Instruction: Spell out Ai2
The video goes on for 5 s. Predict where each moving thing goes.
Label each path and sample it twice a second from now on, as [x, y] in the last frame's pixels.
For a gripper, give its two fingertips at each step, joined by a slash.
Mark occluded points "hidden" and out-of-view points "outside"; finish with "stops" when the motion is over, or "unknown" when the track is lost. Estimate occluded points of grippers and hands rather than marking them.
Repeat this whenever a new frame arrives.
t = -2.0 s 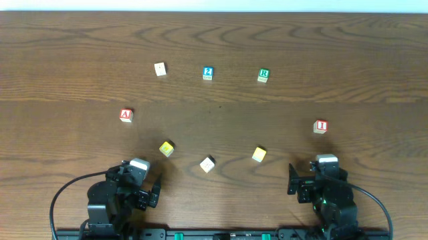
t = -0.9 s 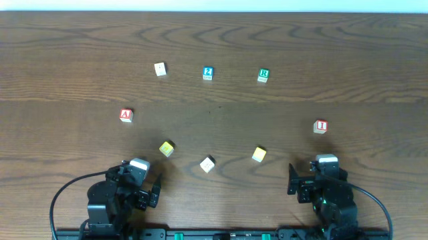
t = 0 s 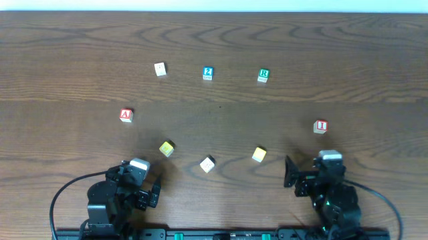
red letter I block: [321, 126] [321, 126] [321, 126] [321, 126] hidden hidden hidden hidden [279, 91] hidden hidden
robot's right gripper: [287, 157]/[321, 155] [307, 136]/[326, 148] [297, 134]/[324, 145] [301, 124]/[332, 135] [303, 129]/[332, 136] [313, 123]/[334, 129] [316, 127]/[325, 129] [315, 126]/[323, 128] [276, 93]/[284, 93] [223, 87]/[231, 86] [217, 104]/[224, 105]

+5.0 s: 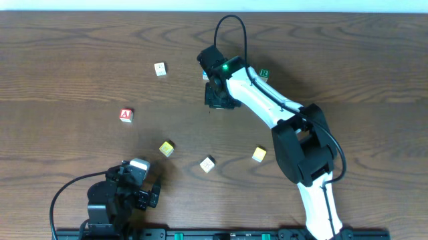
robot's right gripper: [217, 104]/[224, 105] [216, 105]/[223, 105] [217, 106]/[225, 107] [215, 108]/[228, 108] [202, 84]/[223, 84] [193, 62]/[215, 61] [194, 73]/[215, 72] [197, 72]/[215, 71] [203, 76]/[212, 76] [204, 76]/[212, 76] [216, 68]/[224, 66]

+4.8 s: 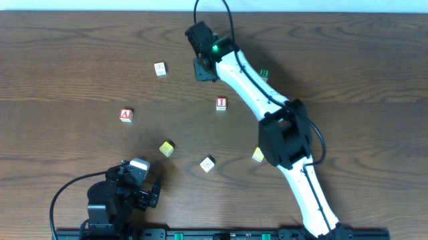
robot's right gripper: [208, 72]/[216, 71] [235, 70]/[244, 69] [239, 107]/[247, 107] [234, 108]/[241, 108] [233, 104]/[240, 104] [231, 105]/[240, 105] [230, 105]/[242, 106] [228, 95]/[243, 96] [240, 57]/[240, 57] [248, 57]/[248, 57] [247, 88]/[247, 88]

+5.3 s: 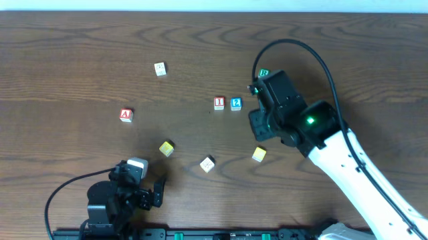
robot's left gripper: [135, 165]/[165, 175] [137, 145]/[166, 153] [104, 124]/[140, 124] [97, 111]/[129, 115] [100, 97]/[129, 101] [107, 108]/[134, 111] [112, 110]/[131, 112] [114, 112]/[132, 114] [117, 114]/[131, 116] [120, 114]/[130, 116] [122, 115]/[130, 116]
robot's right gripper: [255, 121]/[269, 116] [242, 121]/[277, 108] [247, 114]/[282, 103] [247, 112]/[282, 101] [247, 112]/[282, 102] [247, 111]/[282, 102] [247, 111]/[282, 102] [246, 109]/[281, 100] stops

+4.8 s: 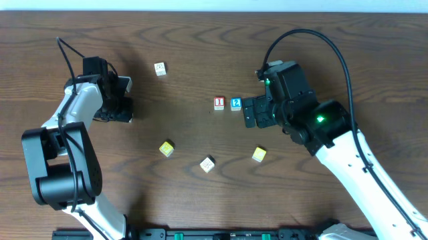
robot's left gripper: [121, 115]/[130, 116] [122, 115]/[130, 115] [157, 89]/[165, 90] [192, 90]/[200, 91] [195, 102]/[202, 102] [199, 105]/[207, 105] [200, 104]/[207, 104] stops
robot's right gripper: [245, 107]/[281, 98] [245, 106]/[280, 98] [265, 97]/[302, 93] [275, 94]/[311, 93] [274, 94]/[311, 94] [272, 96]/[308, 95] stops

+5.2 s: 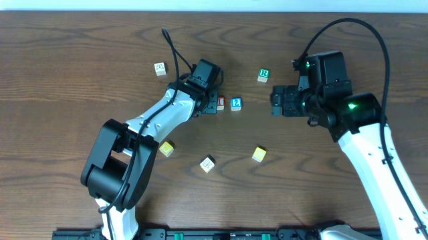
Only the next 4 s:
robot's left gripper: [198, 103]/[210, 104] [187, 86]/[188, 86] [186, 102]/[186, 102] [189, 103]/[190, 103] [195, 103]/[195, 102] [200, 103]/[200, 103] [201, 104]/[201, 104] stops
robot's right gripper: [272, 97]/[304, 97] [271, 102]/[271, 102] [252, 108]/[252, 108] [246, 105]/[246, 105] [245, 105]/[245, 105] [242, 105]/[242, 105] [240, 106]/[240, 106] [239, 105]/[239, 105] [236, 105]/[236, 105]

